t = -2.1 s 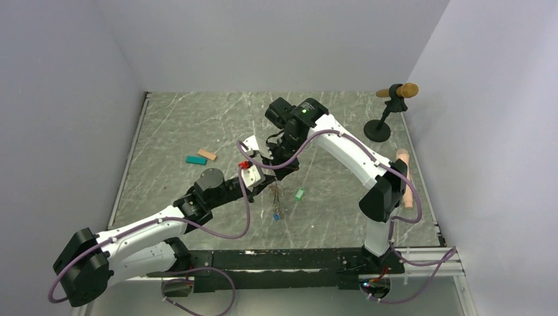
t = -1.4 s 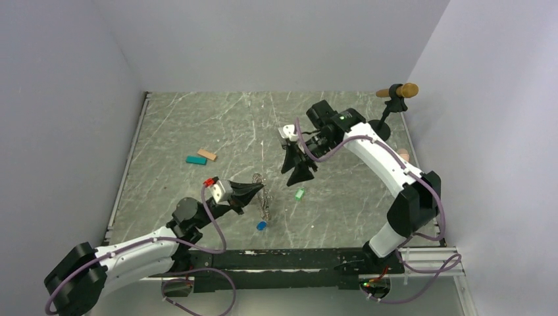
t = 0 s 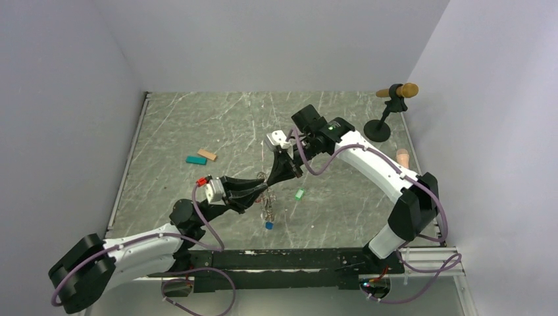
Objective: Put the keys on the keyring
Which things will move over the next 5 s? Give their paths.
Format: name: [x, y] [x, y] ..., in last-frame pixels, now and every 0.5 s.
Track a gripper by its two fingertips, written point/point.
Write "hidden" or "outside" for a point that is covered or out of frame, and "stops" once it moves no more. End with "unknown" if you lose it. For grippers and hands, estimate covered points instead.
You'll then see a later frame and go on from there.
robot's right gripper: [267, 184]/[267, 184] [272, 178]/[272, 178] [275, 177]/[275, 177] [275, 177]/[275, 177] [275, 179]/[275, 179] [275, 181]/[275, 179] [282, 197]/[274, 183] [270, 192]/[265, 183] [265, 189]/[265, 189] stops

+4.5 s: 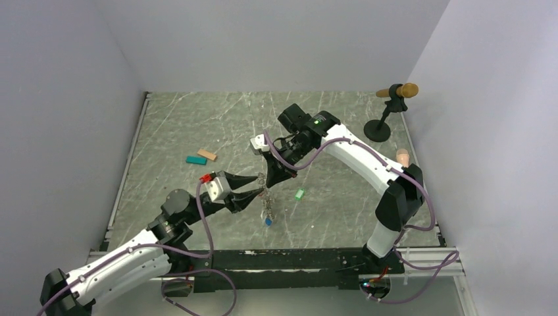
metal keyring with tagged keys: [265, 196] [268, 198] [269, 198] [268, 196] [267, 198] [266, 199] [266, 198] [265, 197] [260, 197] [256, 196] [251, 190]
robot's left gripper: [258, 178]/[263, 188] [264, 185]/[267, 192] [265, 183]/[267, 186] [264, 186]/[266, 190] [264, 186]/[266, 190] [265, 186]/[266, 189] [265, 187]/[265, 188] [264, 187]/[264, 187] [256, 186]/[256, 186] [252, 182]/[252, 182] [249, 179]/[249, 179]
robot's right gripper: [267, 187]/[267, 187] [268, 187]/[268, 187] [268, 188]/[268, 188] [268, 188]/[268, 188] [267, 189]/[267, 189] [267, 189]/[267, 189] [266, 189]/[266, 189] [266, 189]/[266, 189] [279, 184]/[272, 169] [296, 197]/[287, 174] [299, 191]/[296, 174]

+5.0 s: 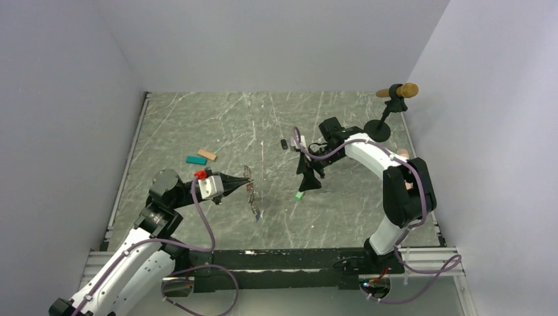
metal keyring with tagged keys: [251, 189] [252, 193] [252, 195] [252, 195] [251, 195] [252, 195] [251, 194] [252, 194] [254, 192] [259, 185] [264, 185]
key with green tag: [300, 194] [300, 194] [300, 194] [300, 194] [300, 194] [300, 194] [300, 194] [299, 194] [300, 173] [293, 167] [283, 174]
robot's left gripper: [249, 180]/[249, 180] [249, 185]/[249, 185] [249, 185]/[249, 185] [249, 185]/[249, 185] [249, 186]/[249, 186] [249, 185]/[249, 185] [249, 185]/[249, 185] [249, 185]/[249, 185] [250, 184]/[250, 184] [258, 170]/[258, 170] [264, 177]/[264, 177]
robot's right gripper: [299, 190]/[297, 174] [307, 190]/[310, 183] [304, 192]/[308, 187] [300, 191]/[304, 188] [300, 191]/[303, 188] [302, 191]/[305, 189] [304, 191]/[306, 189] [305, 192]/[305, 192] [306, 177]/[306, 177] [289, 161]/[289, 161] [282, 172]/[282, 172]

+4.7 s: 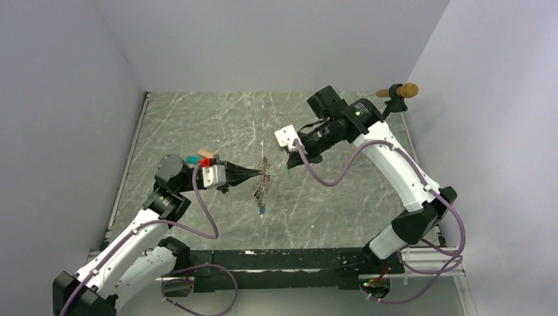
key with green tag: [289, 172] [279, 175] [273, 173] [271, 172] stops
robot's right gripper: [287, 168]/[287, 168] [280, 171]/[280, 171] [274, 168]/[274, 168] [271, 166]/[271, 166] stops

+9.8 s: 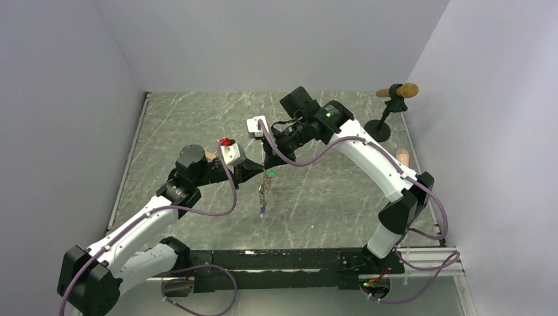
robot's right gripper: [264, 167]/[264, 167] [263, 168]/[263, 168] [280, 159]/[280, 159] [275, 163]/[275, 163] [272, 166]/[272, 166] stops

